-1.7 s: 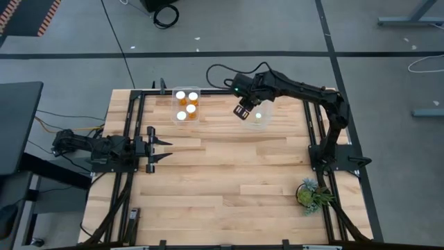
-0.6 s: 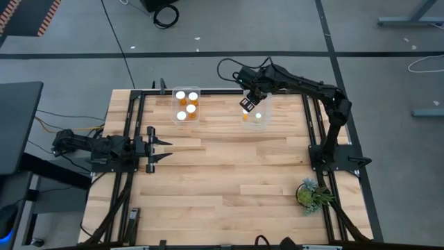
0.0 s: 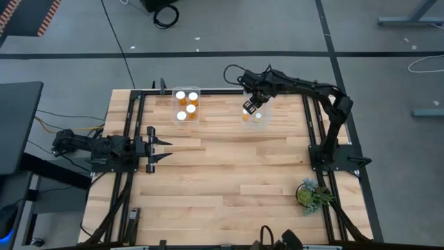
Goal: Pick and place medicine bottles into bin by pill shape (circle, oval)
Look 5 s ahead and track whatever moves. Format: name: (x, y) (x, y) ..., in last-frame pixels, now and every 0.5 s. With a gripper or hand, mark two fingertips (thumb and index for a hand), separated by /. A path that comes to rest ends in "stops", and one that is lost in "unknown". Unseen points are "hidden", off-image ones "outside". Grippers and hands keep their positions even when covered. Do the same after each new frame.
robot's right gripper: (256, 104)/(260, 100) (257, 108)/(260, 105) (257, 111)/(260, 108) (256, 112)/(260, 109) (256, 112)/(260, 108) (255, 113)/(261, 108) (253, 110)/(261, 103) (246, 104)/(255, 97) (240, 97)/(249, 89) (240, 91)/(249, 80) (251, 95)/(259, 83)

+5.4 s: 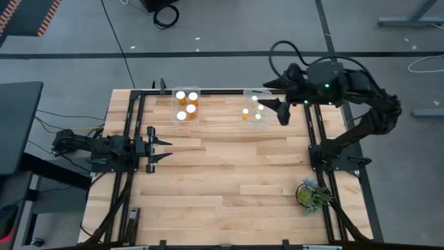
robot's right gripper: (258, 102)/(263, 87) (261, 108)/(265, 92) (271, 109)/(273, 92) (279, 117)/(279, 100) (288, 121)/(288, 105) (289, 132)/(288, 115) (287, 139)/(285, 124) (283, 145)/(280, 130) (280, 146)/(278, 131) (277, 149)/(275, 134) (274, 152)/(273, 138)

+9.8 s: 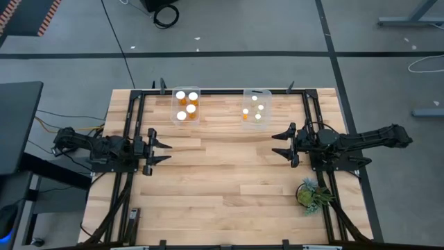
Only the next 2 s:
human hand: outside outside (0, 235)/(3, 219) (0, 224)/(2, 207) (0, 225)/(2, 208)

